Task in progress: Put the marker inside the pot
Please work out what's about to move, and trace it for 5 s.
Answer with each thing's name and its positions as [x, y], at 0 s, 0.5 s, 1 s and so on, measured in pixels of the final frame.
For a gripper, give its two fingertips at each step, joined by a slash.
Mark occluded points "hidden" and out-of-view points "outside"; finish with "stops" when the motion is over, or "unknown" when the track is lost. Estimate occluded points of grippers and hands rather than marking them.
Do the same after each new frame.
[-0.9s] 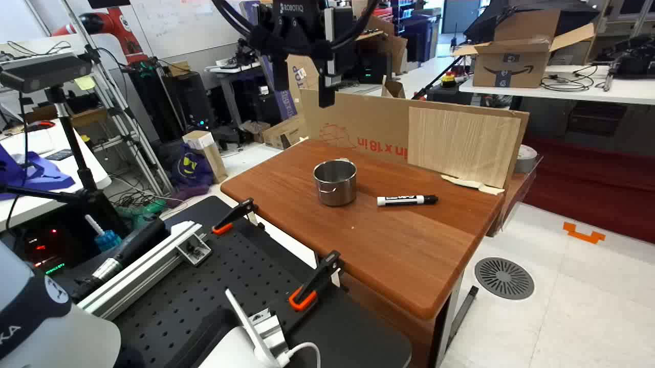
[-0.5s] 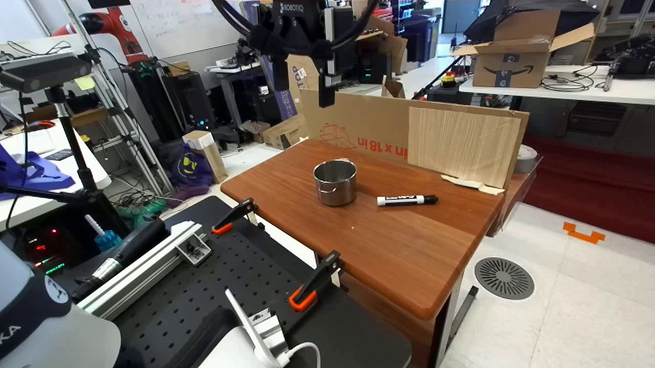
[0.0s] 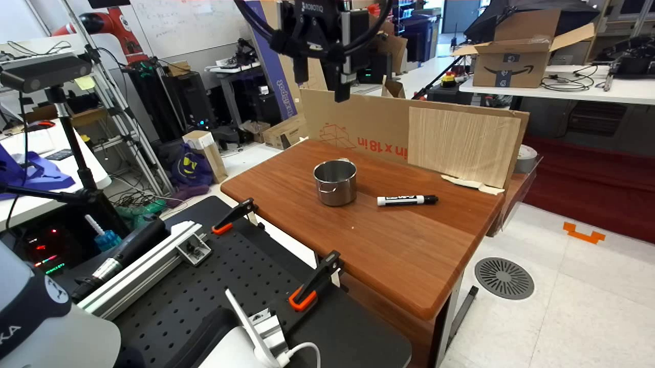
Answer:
black and white marker: [407, 200] [407, 200] [407, 200] [407, 200] [407, 200] [408, 200] [410, 188] [405, 172] [385, 153] [365, 157] [350, 163]
gripper: [341, 101]/[303, 84] [392, 125]/[365, 103] [433, 164]/[414, 139] [438, 198]/[426, 171] [430, 212]/[423, 187] [430, 215]/[425, 198] [432, 201]/[431, 196] [436, 169]/[434, 164] [403, 144]/[400, 139] [374, 146]/[371, 142] [369, 154]/[365, 150]

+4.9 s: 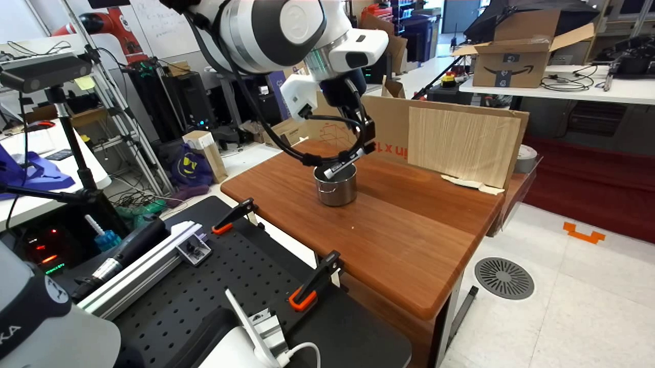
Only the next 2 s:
black and white marker: [350, 160] [348, 169] [345, 174] stops
gripper: [370, 151]/[367, 147] [367, 160]/[363, 156] [372, 164]/[363, 155] [377, 160]/[360, 143] [369, 146]/[350, 128]

